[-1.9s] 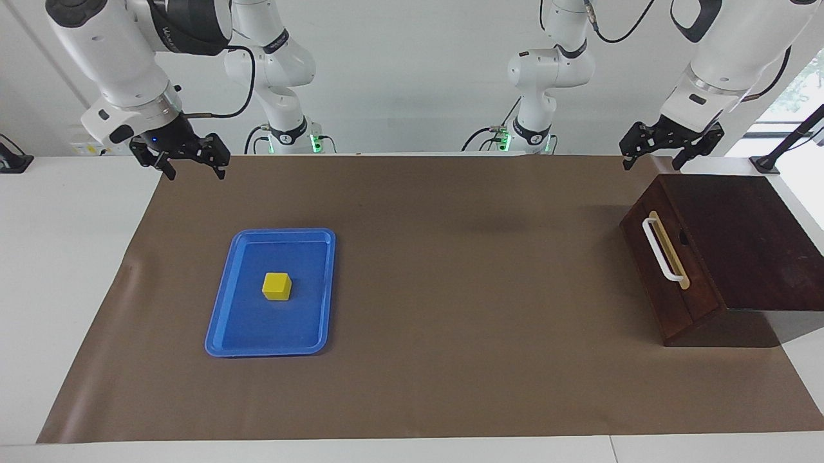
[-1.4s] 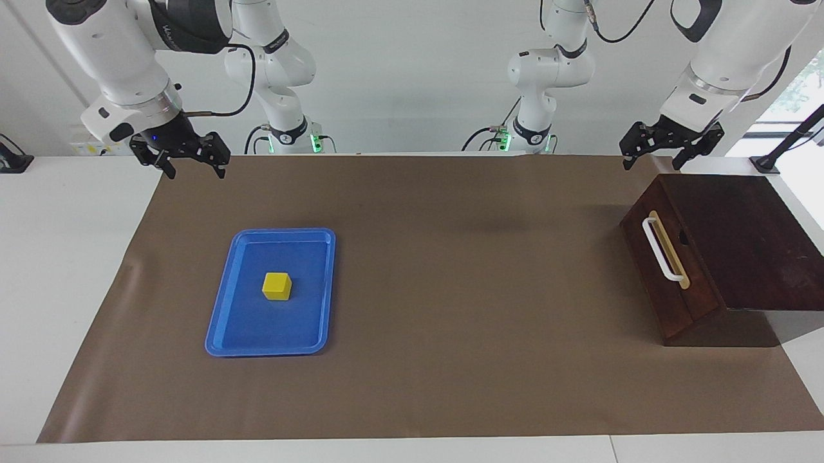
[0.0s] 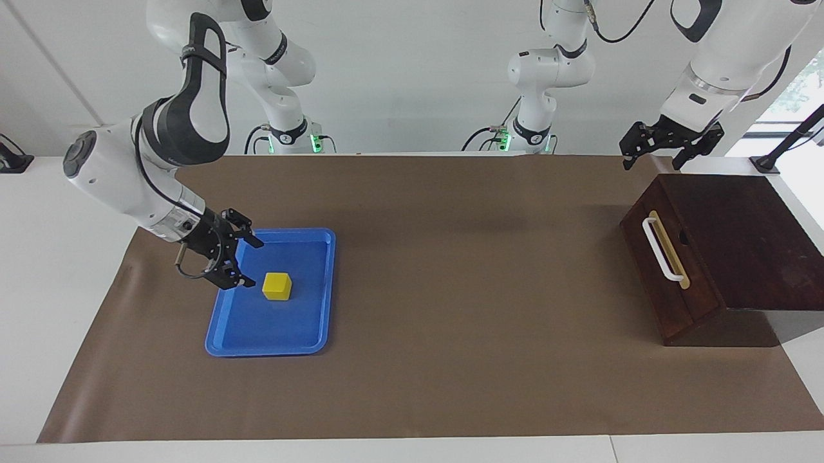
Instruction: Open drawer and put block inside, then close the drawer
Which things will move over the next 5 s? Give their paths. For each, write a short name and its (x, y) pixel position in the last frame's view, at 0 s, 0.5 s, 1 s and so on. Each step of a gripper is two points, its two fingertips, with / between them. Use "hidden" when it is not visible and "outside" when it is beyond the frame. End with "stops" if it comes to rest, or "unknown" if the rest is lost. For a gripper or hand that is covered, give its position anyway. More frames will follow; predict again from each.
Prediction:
yellow block: (277, 286) (277, 286) (277, 286) (277, 286) (277, 286) (277, 286) (277, 286) (276, 287) (272, 290) (275, 291) (368, 273)
wooden drawer with white handle: (716, 253) (716, 253) (716, 253) (716, 253) (716, 253) (716, 253) (715, 253) (709, 254) (686, 255) (662, 256) (651, 255)
robot's left gripper: (630, 166)/(675, 166) (629, 166)/(675, 166) (627, 182)/(676, 179) (620, 231)/(667, 226) (637, 266)/(682, 260) (638, 269)/(682, 261) (627, 268)/(668, 260) (618, 272)/(658, 263) (590, 274)/(629, 265) (563, 273)/(601, 266) (547, 271)/(584, 264)
robot's right gripper: (260, 248)/(252, 284) (255, 255)/(247, 290) (261, 265)/(253, 300) (266, 274)/(258, 307) (272, 276)/(262, 308) (277, 278)/(268, 310) (279, 279)/(272, 307) (280, 283)/(275, 304) (276, 285)/(271, 304) (284, 287)/(279, 308) (391, 266)/(392, 288)

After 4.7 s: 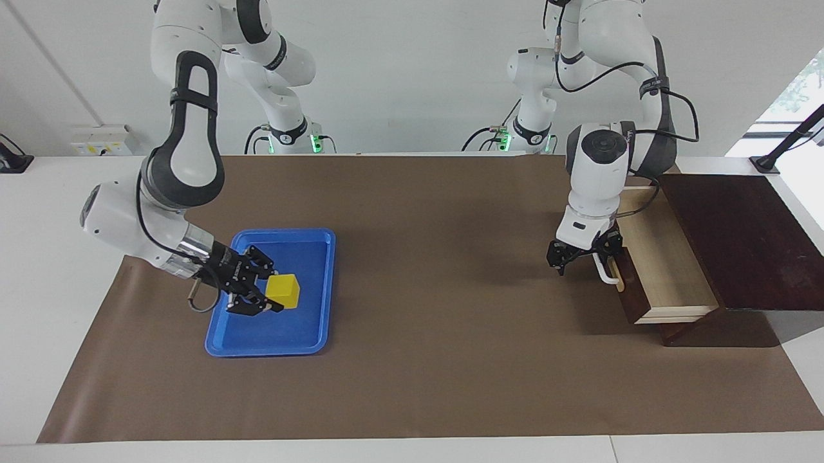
yellow block: (282, 291) (418, 262) (429, 260) (439, 258) (443, 257) (443, 257) (443, 257) (443, 257) (442, 258) (442, 258) (452, 260)
robot's left gripper: (554, 272)/(592, 265) (548, 270)/(585, 263) (551, 263)/(587, 251) (542, 268)/(564, 244) (526, 267)/(522, 234) (478, 256)/(473, 222) (468, 280)/(458, 245) (453, 276)/(445, 243) (455, 272)/(450, 251) stops
robot's right gripper: (323, 282)/(321, 304) (417, 258)/(419, 279) (431, 254)/(433, 274) (436, 254)/(438, 275) (440, 254)/(442, 275) (441, 254)/(442, 275) (441, 254)/(442, 275) (441, 254)/(442, 275) (440, 254)/(443, 275) (436, 248)/(438, 282) (381, 246)/(385, 282)

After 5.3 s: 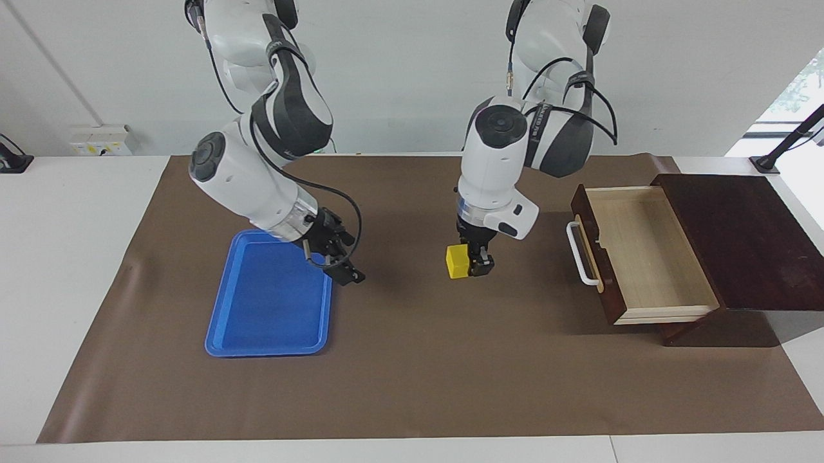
yellow block: (460, 261) (549, 255) (615, 259) (637, 254) (630, 248) (627, 247) (627, 247) (628, 247) (642, 246) (671, 246) hidden
wooden drawer with white handle: (644, 256) (644, 256) (644, 256) (644, 256) (644, 256) (644, 256) (644, 256) (645, 256) (657, 254) (691, 253) (716, 253)
robot's left gripper: (500, 269)/(491, 248) (581, 272)/(571, 249) (650, 273)/(642, 251) (652, 267)/(645, 247) (637, 262)/(631, 242) (645, 265)/(632, 232) (581, 264)/(571, 230) (596, 265)/(587, 232) (618, 264)/(608, 231) (681, 263)/(666, 231) (677, 258)/(672, 225)
robot's right gripper: (310, 243)/(325, 272) (215, 206)/(255, 217) (195, 169)/(239, 172) stops

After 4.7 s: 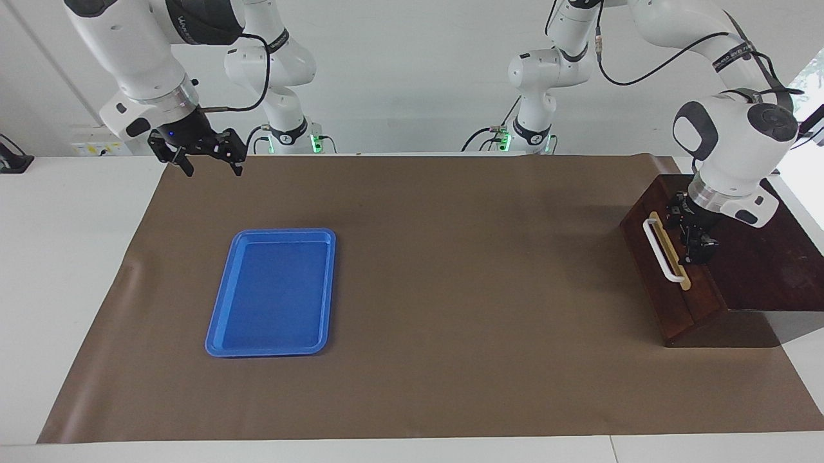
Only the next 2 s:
robot's left gripper: (686, 263)/(670, 230) (664, 250)/(670, 219) (627, 207)/(654, 188) (604, 196)/(641, 188) (612, 182)/(653, 180)

